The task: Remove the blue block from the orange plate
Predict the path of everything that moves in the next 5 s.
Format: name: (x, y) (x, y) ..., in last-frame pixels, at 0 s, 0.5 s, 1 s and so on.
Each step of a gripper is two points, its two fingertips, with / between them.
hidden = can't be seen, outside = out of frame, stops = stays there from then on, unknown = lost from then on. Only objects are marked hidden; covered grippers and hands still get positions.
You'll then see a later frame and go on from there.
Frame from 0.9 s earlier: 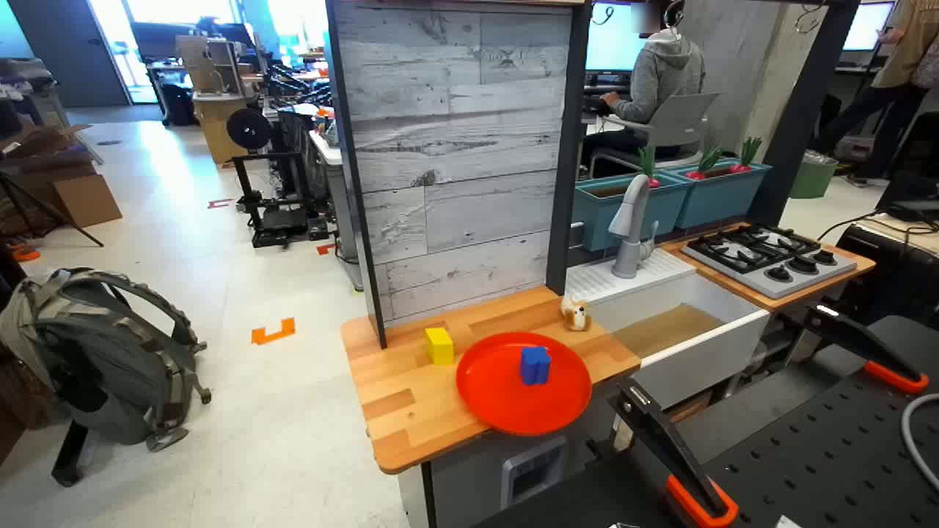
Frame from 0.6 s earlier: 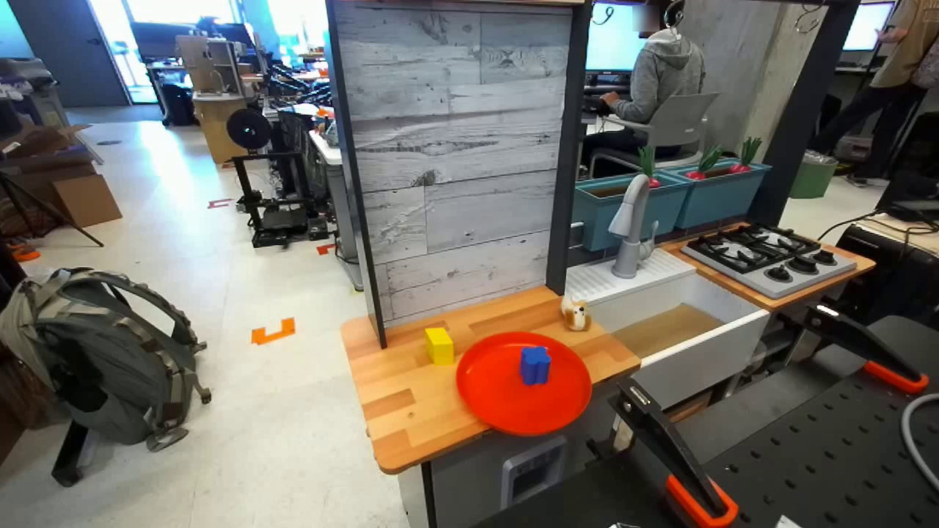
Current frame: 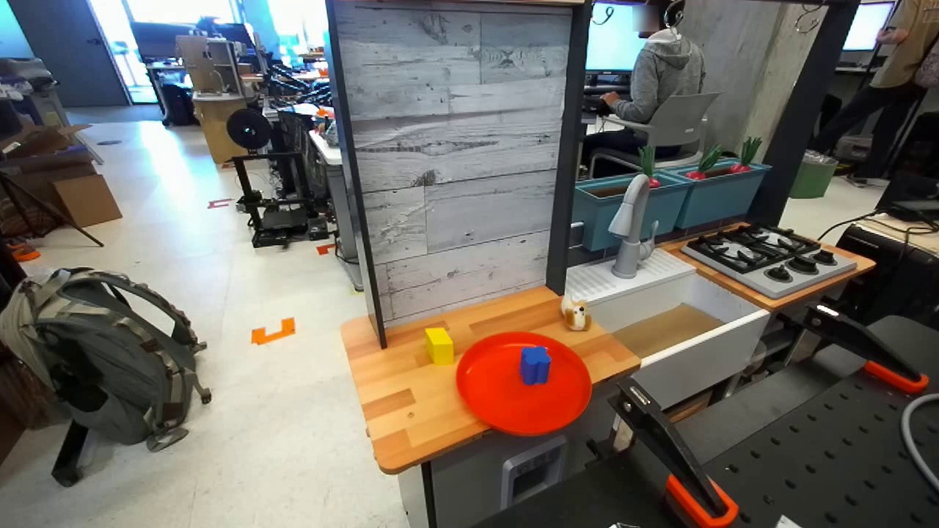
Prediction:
blue block: (536, 365) (536, 365) (536, 365) (536, 365) (535, 365) (535, 364) (534, 364) (535, 301) (553, 260) (550, 287) (540, 306)
gripper: outside outside (719, 144)/(673, 160) (642, 291)/(599, 313) (592, 340)/(551, 362) (559, 365)/(530, 382) (550, 367)/(534, 378) (549, 308)/(533, 317) (568, 263)/(552, 268) (560, 293)/(543, 299) (551, 314)/(534, 320)

